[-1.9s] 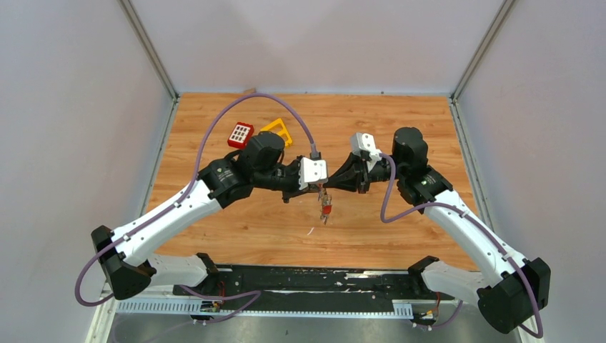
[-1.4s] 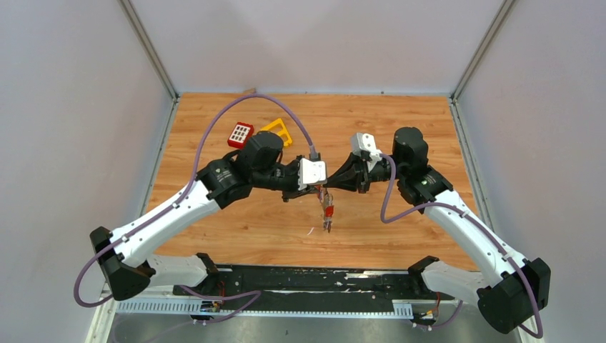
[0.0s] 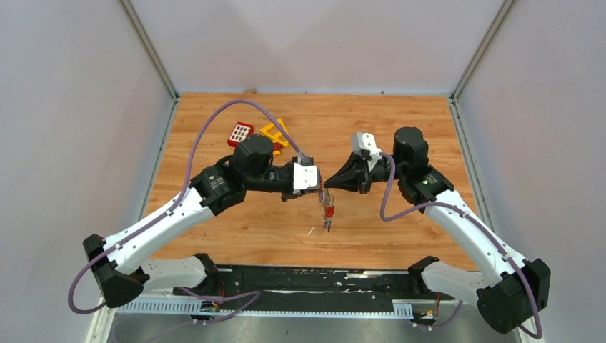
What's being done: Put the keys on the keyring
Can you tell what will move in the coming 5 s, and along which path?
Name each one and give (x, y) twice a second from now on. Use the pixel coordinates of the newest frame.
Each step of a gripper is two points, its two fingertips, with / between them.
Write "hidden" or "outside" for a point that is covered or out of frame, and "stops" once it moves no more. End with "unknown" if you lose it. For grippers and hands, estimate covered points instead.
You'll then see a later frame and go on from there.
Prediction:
metal keyring with colored keys: (328, 208) (327, 206) (326, 204) (324, 200) stops
robot's right gripper: (324, 184)/(324, 183) (324, 184)/(324, 183) (325, 185)/(325, 184) (326, 179)/(326, 176) (326, 180)/(326, 174) (328, 186)/(329, 168) (329, 185)/(331, 163) (324, 185)/(324, 168) (321, 182)/(320, 170) (320, 180)/(319, 175) (320, 181)/(320, 178)

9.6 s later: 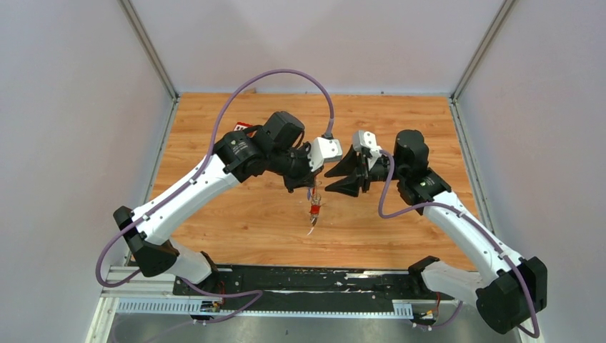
metal keyring with colored keys: (314, 202) (321, 204) (319, 203) (320, 202) (323, 199) stops

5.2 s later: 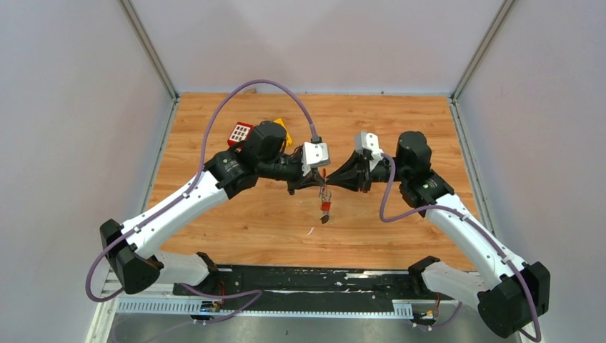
robot's left gripper: (324, 183)/(324, 183) (314, 180)/(314, 180) (314, 189)/(314, 189) (316, 189)/(316, 189) (317, 191)/(317, 191) (315, 190)/(315, 190) (316, 190)/(316, 190) (317, 190)/(317, 190) (315, 181)/(316, 187) (316, 177)/(317, 185) (319, 184)/(319, 184)

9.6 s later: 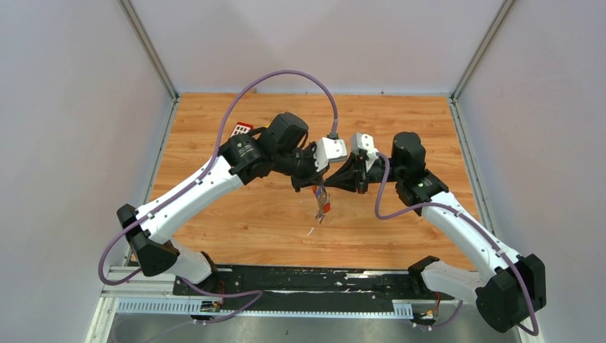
metal keyring with colored keys: (322, 199) (322, 197) (323, 200) (324, 203) (325, 202) (325, 200) (329, 202) (333, 207) (330, 204) (328, 200) (330, 193)
robot's left gripper: (323, 184)/(323, 184) (322, 186)/(322, 186) (316, 185)/(317, 192) (317, 184)/(318, 200) (321, 183)/(322, 200) (324, 184)/(325, 198) (326, 192)/(326, 195) (324, 192)/(324, 192) (322, 187)/(322, 187) stops
robot's right gripper: (323, 183)/(323, 182) (323, 183)/(323, 183) (325, 184)/(325, 183) (326, 183)/(326, 182) (326, 183)/(326, 182) (327, 183)/(327, 182) (327, 182)/(327, 181) (328, 181)/(328, 180) (327, 178)/(327, 177) (327, 178)/(327, 177) (329, 174)/(331, 167)

